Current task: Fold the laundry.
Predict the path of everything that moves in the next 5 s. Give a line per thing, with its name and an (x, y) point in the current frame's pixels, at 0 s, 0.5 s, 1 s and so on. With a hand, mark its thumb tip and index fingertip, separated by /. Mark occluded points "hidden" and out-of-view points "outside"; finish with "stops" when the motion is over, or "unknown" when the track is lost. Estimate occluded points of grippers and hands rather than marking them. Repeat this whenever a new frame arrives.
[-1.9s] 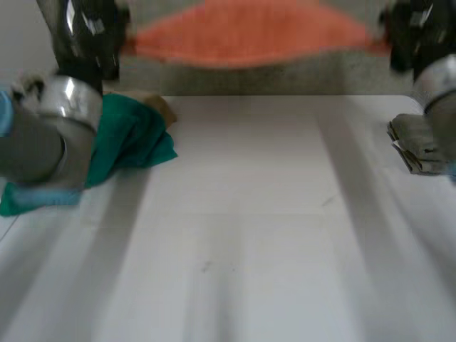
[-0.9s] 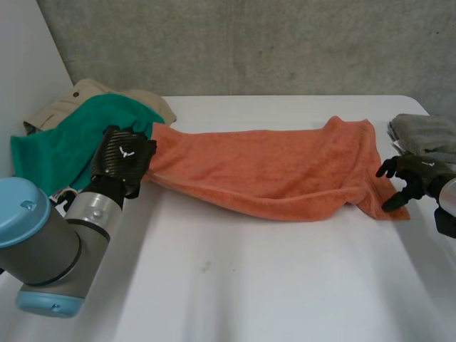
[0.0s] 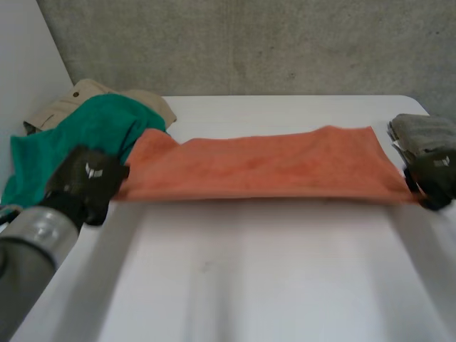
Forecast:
orange towel: (265, 167) (274, 235) (269, 216) (273, 220) (273, 223) (272, 226) (269, 229) (258, 234) (248, 237) (242, 237) (236, 237)
left robot hand: (115, 196)/(125, 183) (142, 204)/(149, 193) (145, 180)/(150, 170) (141, 182)/(156, 145) (139, 186)/(159, 133) (138, 192)/(160, 130) (137, 197)/(162, 128) (139, 197)/(164, 128) (151, 204)/(174, 134) (200, 238)/(214, 169) (230, 227)/(254, 155)
right robot hand: (420, 201)/(411, 187) (396, 192)/(389, 180) (369, 160)/(361, 148) (411, 189)/(388, 150) (376, 207)/(352, 165) (290, 217)/(274, 189) (228, 223)/(217, 204) (266, 215)/(246, 182) (292, 212)/(266, 167) (274, 232)/(252, 174) (269, 258)/(242, 194)

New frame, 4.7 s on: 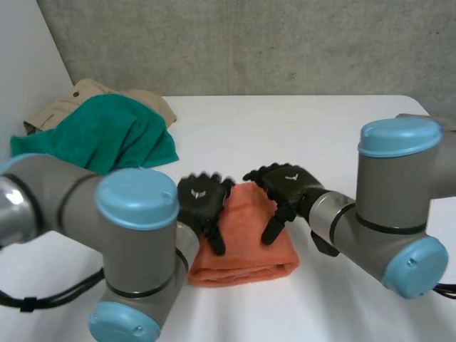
orange towel: (240, 237) (233, 237) (228, 233) (224, 223) (301, 157) (385, 125) (429, 137) stops
green towel: (87, 148) (87, 148) (87, 148) (87, 148) (87, 148) (87, 148) (87, 148) (87, 148) (87, 148) (93, 134) (121, 125)
left robot hand: (220, 252)/(230, 182) (237, 211)/(269, 136) (249, 188)/(299, 114) (254, 194)/(316, 129) (256, 181)/(315, 106) (257, 176)/(310, 96) (261, 186)/(314, 108) (273, 185)/(330, 102) (200, 144)/(240, 65) (88, 100)/(100, 59) (111, 96)/(120, 76)
right robot hand: (266, 240)/(246, 177) (270, 270)/(239, 205) (267, 275)/(235, 218) (252, 244)/(235, 211) (321, 151)/(312, 129) (408, 118)/(403, 93) (455, 145)/(455, 116) outside outside (356, 189)/(326, 123) (349, 227)/(319, 165)

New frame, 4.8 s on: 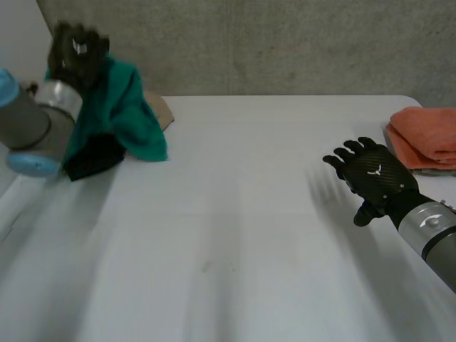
green towel: (101, 113) (151, 144) (200, 175) (249, 207) (295, 190) (312, 199) (307, 198) (294, 193) (268, 207) (265, 208) (264, 207)
left robot hand: (96, 73)/(105, 58) (133, 131)/(142, 101) (170, 189)/(180, 144) (207, 247)/(217, 187) (200, 171)/(205, 160) (220, 191)/(229, 159) (235, 185)/(245, 152) (200, 156)/(206, 136) (163, 186)/(174, 146) (177, 208)/(194, 153) (197, 219)/(212, 192)
right robot hand: (358, 222)/(326, 159) (337, 234)/(309, 174) (316, 245)/(291, 190) (295, 256)/(274, 205) (347, 164)/(333, 148) (367, 156)/(355, 144) (376, 158)/(363, 146) (379, 141)/(366, 128) (354, 157)/(337, 129) (349, 203)/(322, 149) (349, 269)/(325, 210)

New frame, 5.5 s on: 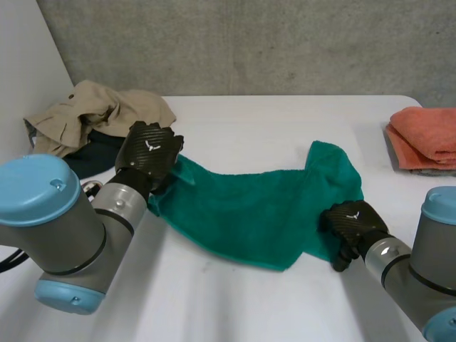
green towel: (265, 207) (249, 198) (245, 119) (240, 41) (247, 131) (258, 218) (259, 223) (258, 215) (257, 214) (256, 213) (262, 214)
left robot hand: (165, 184)/(176, 162) (152, 179)/(163, 157) outside outside (105, 139)/(111, 126) (93, 239)/(103, 219) (110, 224)/(121, 186) (135, 192)/(146, 137) (138, 175)/(150, 117) (141, 158)/(155, 98) (142, 156)/(156, 92)
right robot hand: (338, 267)/(323, 226) (348, 205)/(336, 185) outside outside (392, 139)/(382, 125) (419, 219)/(405, 207) (415, 200)/(399, 174) (401, 171)/(383, 129) (402, 170)/(383, 123) (404, 169)/(383, 118) (385, 167)/(363, 121)

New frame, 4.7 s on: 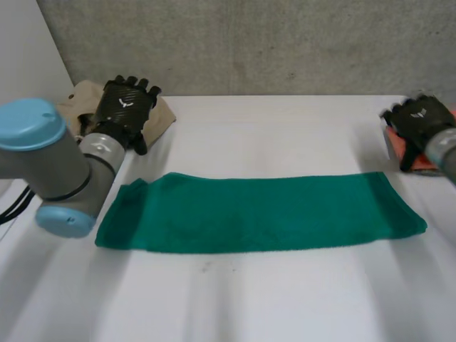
green towel: (255, 213) (267, 214) (278, 216) (280, 218) (267, 220) (242, 225) (227, 228) (226, 227) (225, 226) (223, 220) (280, 194)
left robot hand: (142, 151)/(157, 90) (142, 159)/(156, 93) (142, 166)/(156, 96) (149, 172)/(162, 98) (164, 175)/(180, 99) (171, 162)/(183, 82) (189, 159)/(207, 77) (216, 169)/(249, 89) (244, 178)/(292, 102) (248, 184)/(297, 108) (250, 180)/(299, 102)
right robot hand: (405, 168)/(383, 115) (372, 166)/(350, 124) (340, 164)/(316, 133) (324, 171)/(301, 148) (333, 194)/(315, 171) (286, 219)/(255, 175) (252, 239)/(211, 180) (250, 253)/(211, 195) (248, 268)/(210, 209) (238, 251)/(216, 221) outside

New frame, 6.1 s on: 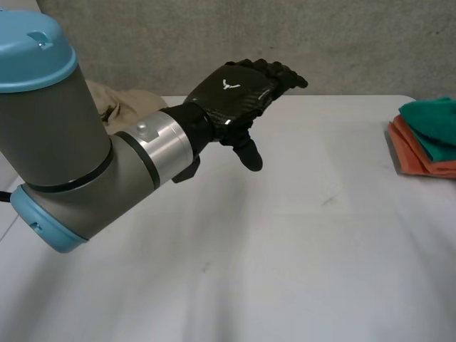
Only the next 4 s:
khaki shorts: (98, 120) (98, 120) (96, 103) (94, 81) (162, 113) (243, 191) (207, 157) (192, 142) (263, 200)
left robot hand: (256, 167)/(305, 84) (217, 80)/(250, 14) (166, 45)/(187, 1) (111, 24)/(123, 3) outside (206, 192)/(215, 137) (170, 131)/(180, 87) (201, 115)/(219, 83) (263, 215)/(292, 157)
right robot hand: outside outside outside (372, 229)/(334, 169) (375, 218)/(342, 154) (364, 222)/(336, 154) (345, 240)/(316, 171) (360, 228)/(335, 160) (387, 209)/(359, 138)

